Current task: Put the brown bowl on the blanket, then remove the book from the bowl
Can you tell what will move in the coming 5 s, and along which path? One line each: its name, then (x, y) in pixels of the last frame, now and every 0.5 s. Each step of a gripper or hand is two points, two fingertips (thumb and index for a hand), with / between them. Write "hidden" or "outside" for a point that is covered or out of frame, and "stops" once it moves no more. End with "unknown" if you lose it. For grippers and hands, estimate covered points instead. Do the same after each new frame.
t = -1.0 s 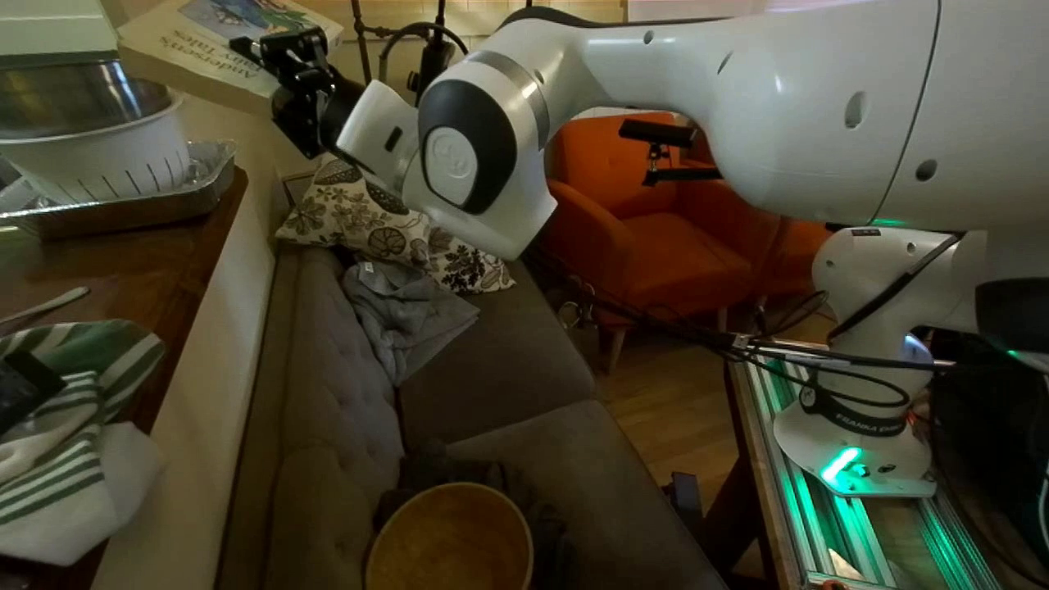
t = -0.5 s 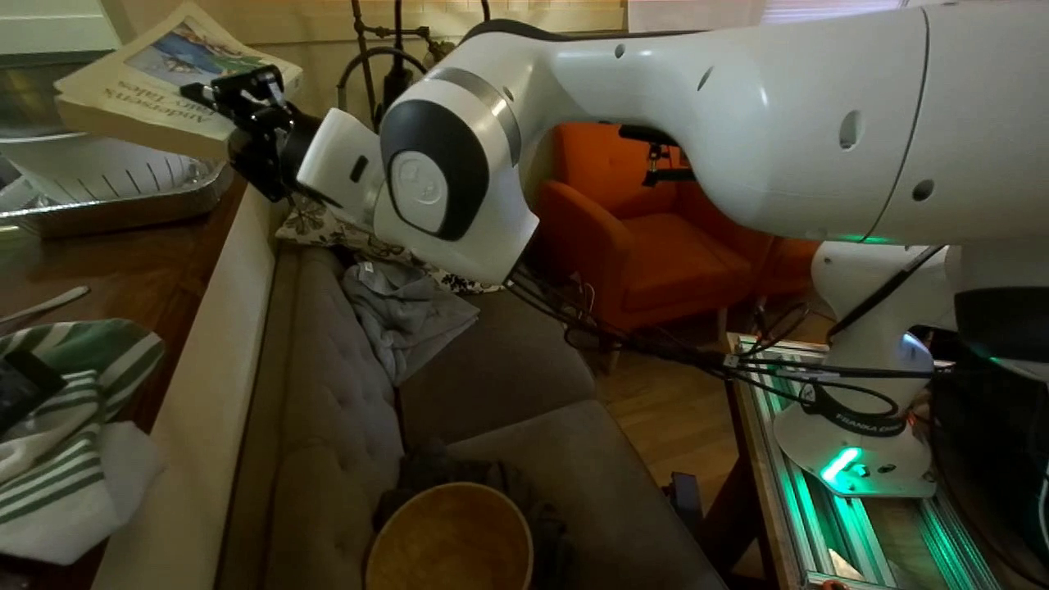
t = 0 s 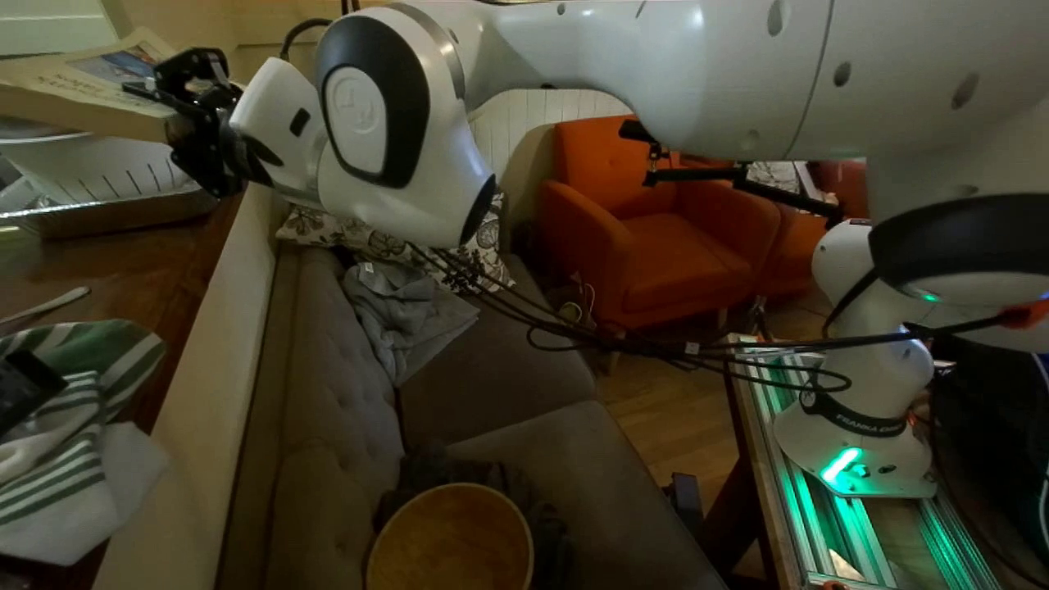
paperback fairy tale book: (92, 90) (77, 113) (62, 136) (55, 164) (55, 200) (41, 224) (40, 235) (44, 265) (43, 284) (54, 287) (81, 287)
human hand: outside outside outside outside outside outside (859, 143)/(851, 152) (875, 146)/(865, 157) (888, 151)/(875, 161) (899, 131)/(884, 141) (922, 86)/(902, 96)
gripper: (130, 88)/(136, 113) (171, 73)/(174, 95) (168, 111)/(175, 132) (113, 143)/(124, 165) (112, 193)/(123, 213) (94, 213)/(106, 234) (85, 225)/(96, 246) (96, 248)/(107, 268) (84, 284)/(96, 303) (82, 262)/(103, 299) (110, 219)/(147, 290)

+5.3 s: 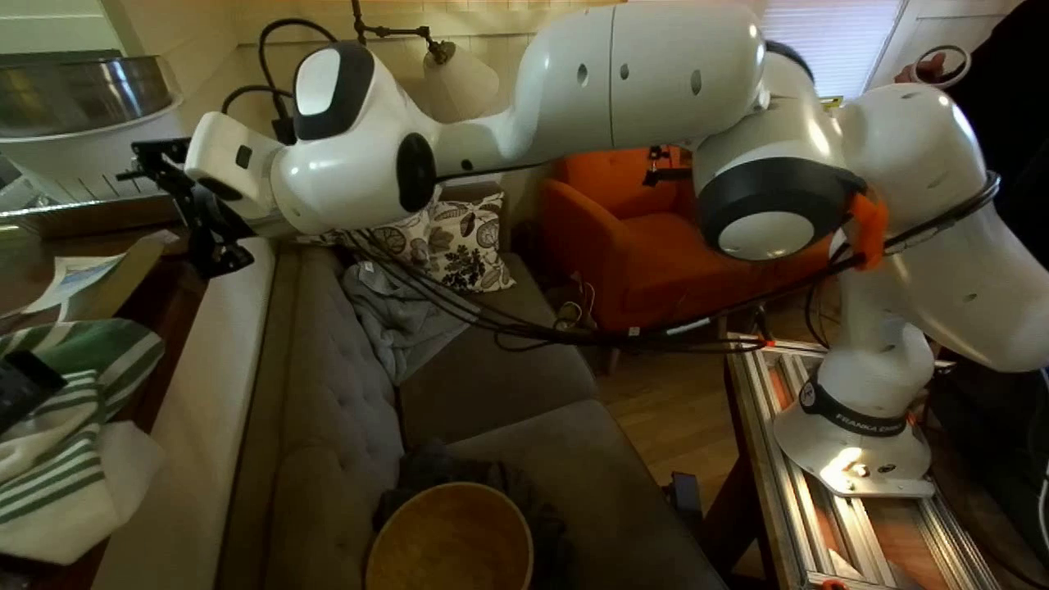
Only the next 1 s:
paperback fairy tale book: (95, 287) (203, 302) (485, 452)
gripper: (125, 181)/(166, 255) (156, 191)/(207, 265) (215, 214)/(268, 282)

